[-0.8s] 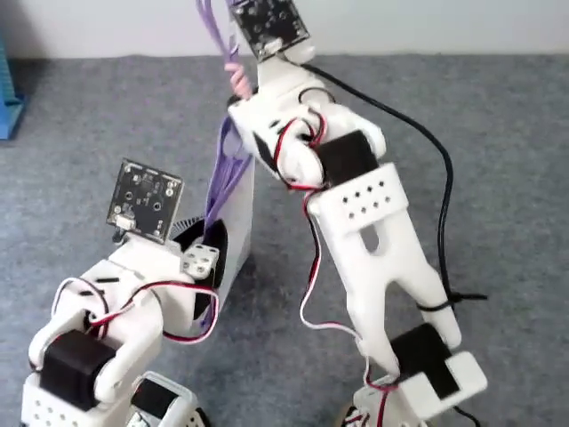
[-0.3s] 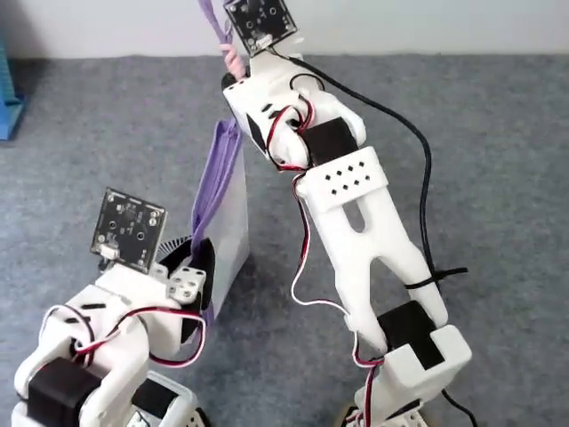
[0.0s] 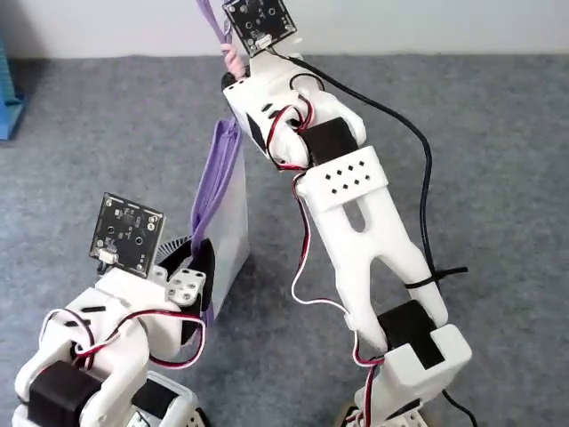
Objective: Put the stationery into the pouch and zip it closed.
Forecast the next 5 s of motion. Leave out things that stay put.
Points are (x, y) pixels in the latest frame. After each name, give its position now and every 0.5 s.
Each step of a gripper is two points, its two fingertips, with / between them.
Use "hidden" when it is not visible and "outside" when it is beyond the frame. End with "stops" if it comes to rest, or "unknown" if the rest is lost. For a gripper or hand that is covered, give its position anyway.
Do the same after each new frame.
translucent pouch with purple trim: (220, 221) (284, 218) (329, 248) (338, 254) (344, 258) stops
left gripper: (196, 236)/(209, 238) (151, 230)/(222, 238) (81, 235)/(152, 217) (75, 257)/(136, 237) (79, 265)/(126, 247) (97, 254)/(125, 245) (116, 243)/(124, 243) (132, 258)/(140, 258) (148, 277)/(157, 277) (159, 292)/(168, 292) (159, 293)/(169, 294)
right gripper: (235, 94)/(244, 91) (310, 102)/(319, 100) (345, 136)/(354, 133) (361, 170)/(389, 166) (372, 205)/(408, 201) (376, 243)/(399, 241) (380, 281)/(391, 281) (389, 306)/(399, 306) (395, 321)/(404, 321) stops

